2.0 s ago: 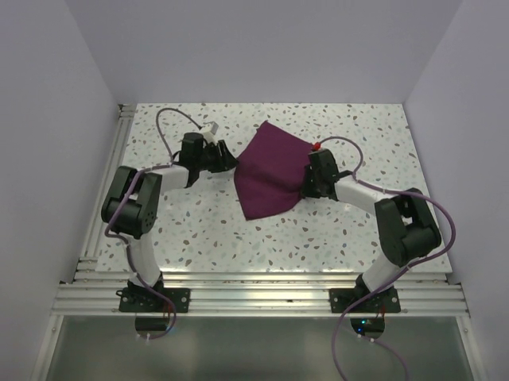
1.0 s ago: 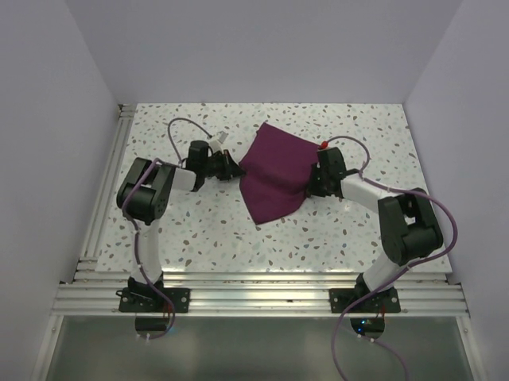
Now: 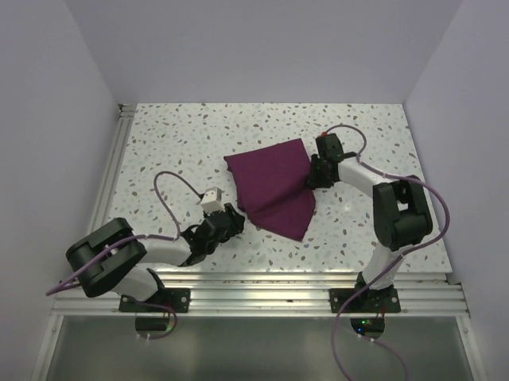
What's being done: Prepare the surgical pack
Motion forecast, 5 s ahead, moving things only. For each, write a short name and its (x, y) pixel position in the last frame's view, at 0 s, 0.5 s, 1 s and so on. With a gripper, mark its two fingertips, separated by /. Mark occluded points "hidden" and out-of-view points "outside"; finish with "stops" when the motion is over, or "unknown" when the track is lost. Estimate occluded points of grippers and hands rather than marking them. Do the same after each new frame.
purple surgical cloth: (274, 187) (278, 187) (278, 187) (278, 187) (278, 187) (280, 189) (282, 191) (283, 193) (287, 195) (289, 195) (273, 193)
robot's left gripper: (233, 219)/(243, 216) (225, 206)/(246, 206) (235, 175)/(256, 180) (238, 173)/(258, 180) (242, 176)/(261, 184) (250, 175)/(268, 185) (266, 180)/(282, 192) (275, 182)/(288, 195) (283, 187)/(291, 197) (294, 192)/(294, 192) (277, 192)/(278, 192)
robot's right gripper: (310, 184)/(316, 185) (320, 191)/(336, 198) (299, 216)/(312, 227) (297, 225)/(307, 235) (304, 233)/(304, 233) (306, 236)/(306, 236) (311, 240)/(311, 240) (313, 241)/(313, 241) (315, 243)/(315, 243) (316, 240)/(316, 240) (314, 227)/(314, 227)

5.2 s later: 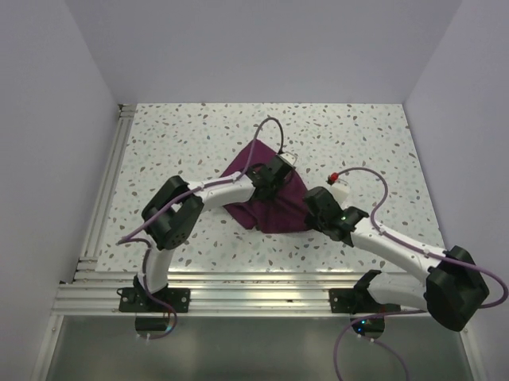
purple surgical cloth: (265, 192) (266, 193) (267, 193) (268, 193) (269, 192) (268, 192) (266, 189) (263, 182) (257, 177) (254, 175) (254, 173)
robot's left gripper: (268, 190)/(268, 191) (251, 183)/(266, 189) (256, 173)/(271, 179) (264, 186)/(275, 193) (271, 190)/(272, 190) (271, 186)/(271, 186) (270, 178)/(271, 178) (270, 170)/(270, 170) (268, 166)/(268, 166) (263, 164)/(264, 164) (263, 163)/(264, 163)
robot's right gripper: (309, 218)/(309, 218) (315, 216)/(315, 216) (317, 218)/(317, 218) (320, 218)/(320, 218) (319, 215)/(319, 215) (316, 215)/(316, 215) (308, 211)/(308, 211) (296, 201)/(296, 201) (270, 190)/(270, 190) (258, 184)/(259, 185) (257, 185)/(257, 185)

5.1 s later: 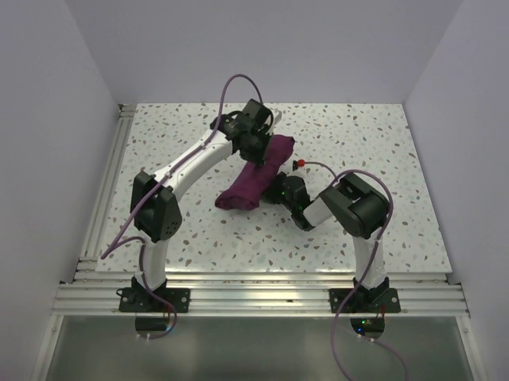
purple surgical cloth: (254, 173) (254, 175) (254, 176) (254, 177) (255, 179) (263, 190) stops
robot's left gripper: (263, 163)/(264, 163) (264, 164)/(264, 164) (263, 163)/(263, 163) (263, 163)/(263, 163) (270, 171)/(271, 171) (283, 183)/(283, 183) (285, 195)/(285, 196) (275, 189)/(293, 200) (261, 200)/(281, 217) (266, 207)/(284, 224) (259, 209)/(278, 226)
robot's right gripper: (257, 186)/(257, 186) (257, 186)/(257, 186) (254, 183)/(254, 183) (251, 180)/(251, 180) (255, 188)/(255, 188) (275, 205)/(275, 205) (313, 212)/(313, 213) (309, 186)/(328, 200) (294, 183)/(314, 197) (290, 178)/(307, 189) (294, 173)/(304, 180)

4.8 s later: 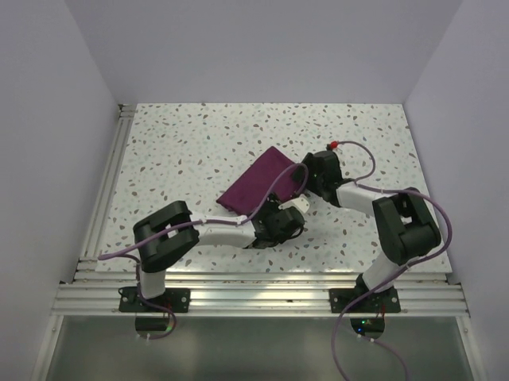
robot's left gripper: (263, 207)/(281, 224) (254, 210)/(273, 226) (249, 210)/(272, 226) (232, 188)/(258, 198) (215, 152)/(239, 153) (216, 164)/(239, 164) (228, 182)/(238, 183) (239, 201)/(245, 201) (221, 190)/(235, 192) (195, 186)/(219, 190) (192, 204)/(215, 207)
robot's right gripper: (293, 174)/(307, 184) (293, 171)/(302, 176) (295, 163)/(311, 172) (305, 155)/(322, 164) (313, 170)/(325, 177) (297, 170)/(304, 173) (269, 150)/(270, 151) (262, 148)/(262, 148) (270, 138)/(275, 141) (300, 153)/(320, 152) (320, 197)/(342, 195)

